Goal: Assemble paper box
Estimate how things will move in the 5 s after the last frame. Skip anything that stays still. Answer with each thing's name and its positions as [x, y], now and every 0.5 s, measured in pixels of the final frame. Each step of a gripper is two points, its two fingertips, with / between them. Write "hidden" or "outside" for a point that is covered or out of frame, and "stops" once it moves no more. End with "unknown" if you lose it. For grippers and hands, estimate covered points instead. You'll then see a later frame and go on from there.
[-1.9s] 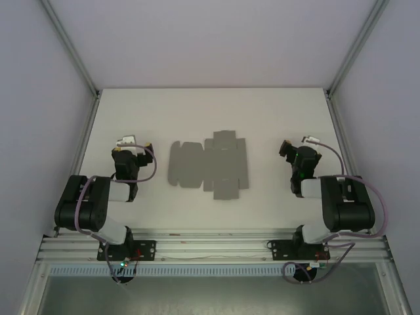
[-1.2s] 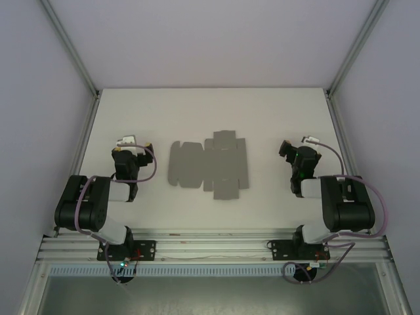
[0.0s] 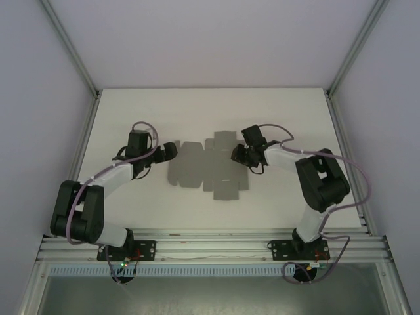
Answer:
grey paper box: [210, 165] [212, 164] [216, 161] [215, 149] [215, 138] [215, 129] [215, 149] [212, 161] [210, 164] stops
robot's left gripper: [157, 152]/[176, 148] [174, 157]/[187, 153] [191, 154]/[191, 154] [189, 130]/[189, 130] [186, 125]/[186, 126] [180, 130]/[186, 129] [156, 150]/[175, 144] [182, 131]/[196, 126] [198, 127]/[210, 121] [196, 129]/[208, 124] [197, 115]/[203, 114]
robot's right gripper: [231, 158]/[237, 159] [231, 157]/[237, 158] [232, 154]/[239, 156] [251, 137]/[266, 140] [249, 139]/[253, 138] [251, 139]/[251, 139] [244, 148]/[244, 148] [235, 145]/[235, 145] [233, 147]/[234, 147] [234, 147]/[234, 147] [233, 144]/[233, 143]

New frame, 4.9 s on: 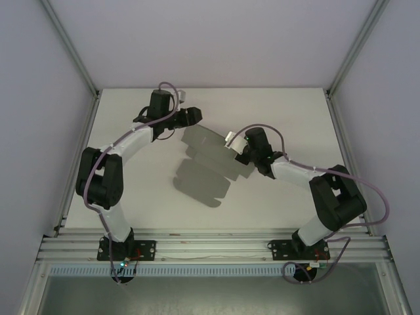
grey paper box: [213, 165] [211, 163] [209, 161] [209, 161] [209, 162] [207, 158] [206, 155] [208, 155] [211, 158] [215, 160] [216, 159]
robot's left gripper: [193, 117]/[203, 115] [203, 126]/[206, 125] [210, 131]/[212, 131] [201, 137]/[211, 137] [160, 150]/[178, 145] [179, 152]/[192, 151] [190, 147]/[196, 146] [194, 147]/[196, 147] [191, 155]/[196, 154] [172, 146]/[190, 143] [168, 121]/[186, 121]
robot's right gripper: [233, 145]/[233, 145] [234, 142]/[234, 142] [230, 141]/[230, 141] [230, 140]/[231, 139] [229, 140]/[229, 140] [227, 139]/[227, 139] [227, 139]/[227, 139] [226, 141]/[226, 141] [227, 139]/[227, 139] stops

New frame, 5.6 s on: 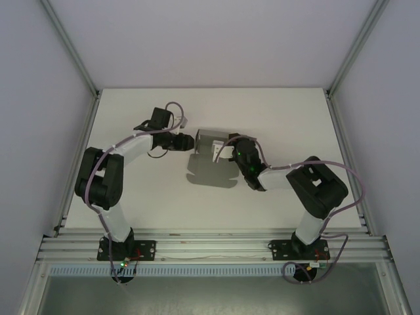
grey paper box: [217, 157] [219, 158] [218, 158] [217, 158] [215, 160] [213, 161] [220, 171] [220, 171] [220, 169] [219, 165] [218, 163]
robot's left gripper: [188, 143]/[195, 144] [187, 155]/[195, 156] [193, 146]/[202, 150] [196, 141]/[206, 146] [200, 140]/[201, 140] [202, 140]/[203, 141] [210, 147]/[211, 148] [211, 148]/[212, 148] [208, 147]/[213, 151] [208, 143]/[209, 143] [201, 144]/[207, 145]
robot's right gripper: [226, 135]/[226, 135] [227, 138]/[227, 138] [226, 139]/[226, 139] [225, 138]/[225, 138] [224, 138]/[224, 138] [223, 149]/[227, 133] [216, 126]/[232, 112] [212, 145]/[225, 135] [211, 149]/[223, 138] [212, 144]/[226, 135] [209, 145]/[224, 137]

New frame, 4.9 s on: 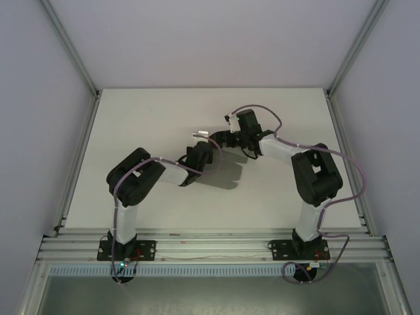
grey paper box: [219, 162] [216, 163] [217, 163] [214, 154] [213, 155] [216, 150] stops
robot's left gripper: [204, 143]/[207, 143] [197, 146]/[208, 149] [204, 144]/[205, 144] [199, 137]/[200, 137] [197, 137]/[198, 137] stops
robot's right gripper: [210, 144]/[224, 137] [207, 146]/[223, 139] [209, 144]/[225, 137] [230, 137]/[250, 129] [236, 143]/[257, 137] [219, 140]/[238, 137] [226, 138]/[247, 136] [253, 145]/[273, 149] [237, 134]/[254, 137] [224, 135]/[243, 136] [246, 139]/[267, 137]

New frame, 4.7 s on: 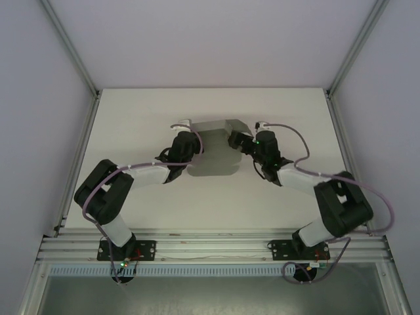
grey paper box: [217, 147] [215, 148] [213, 149] [212, 148] [212, 149] [212, 150] [216, 148] [221, 145] [225, 143] [225, 142] [220, 141]
robot's right gripper: [229, 138]/[248, 137] [261, 133]/[283, 133] [240, 140]/[257, 130] [228, 140]/[240, 130] [226, 144]/[235, 133] [223, 148]/[229, 135] [227, 130]/[233, 126] [234, 127]/[238, 125] [238, 125]/[239, 124] [237, 124]/[242, 122] [229, 135]/[247, 127]

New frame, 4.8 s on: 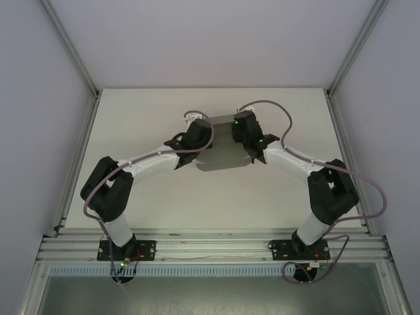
grey paper box: [222, 142] [217, 141] [203, 142] [199, 179] [205, 173] [207, 171] [210, 170] [210, 169] [210, 169] [210, 169] [207, 163]
robot's left gripper: [204, 132]/[205, 132] [200, 131]/[201, 131] [197, 126]/[197, 127] [202, 160]/[202, 161] [205, 157]/[205, 158] [208, 157]/[208, 158] [210, 149]/[210, 160] [214, 129]/[219, 152] [163, 101]/[189, 106] [144, 141]/[168, 138] [141, 139]/[166, 135]
robot's right gripper: [234, 128]/[245, 124] [229, 138]/[250, 128] [261, 128]/[287, 127] [257, 140]/[281, 137] [258, 144]/[282, 141] [261, 144]/[285, 142] [262, 145]/[286, 143] [264, 141]/[289, 139] [243, 151]/[261, 139] [212, 164]/[214, 149] [214, 160]/[215, 158]

